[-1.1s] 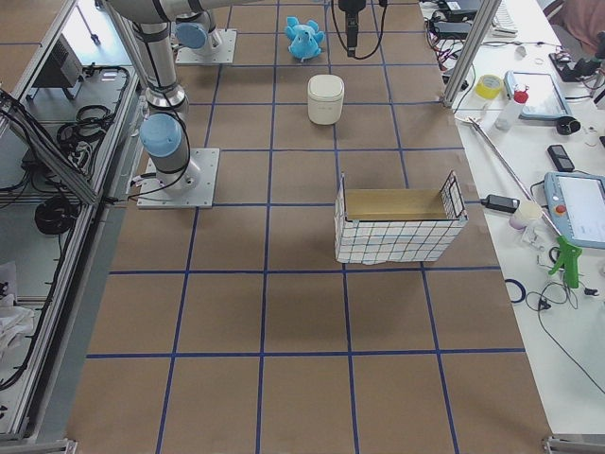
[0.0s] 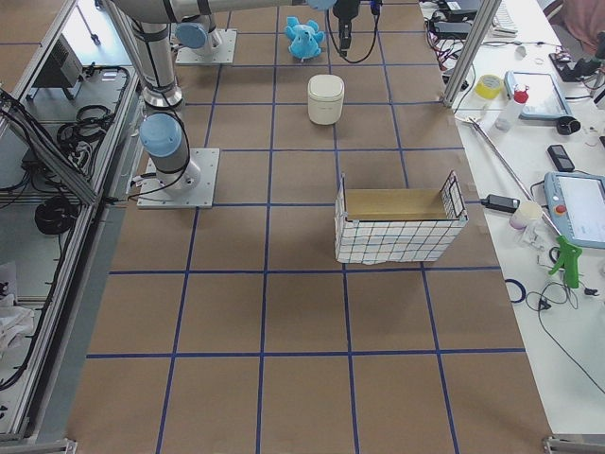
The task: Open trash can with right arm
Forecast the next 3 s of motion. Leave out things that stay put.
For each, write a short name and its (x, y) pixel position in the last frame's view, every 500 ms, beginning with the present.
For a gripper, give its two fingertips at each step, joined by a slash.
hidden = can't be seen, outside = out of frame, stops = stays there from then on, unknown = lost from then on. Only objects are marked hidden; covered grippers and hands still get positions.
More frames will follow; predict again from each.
black robot gripper: (343, 57)/(343, 55) (333, 77)/(333, 75) (326, 87)/(326, 85) (330, 75)/(330, 73) (334, 63)/(334, 61) (337, 58)/(337, 56) (339, 61)/(339, 60)

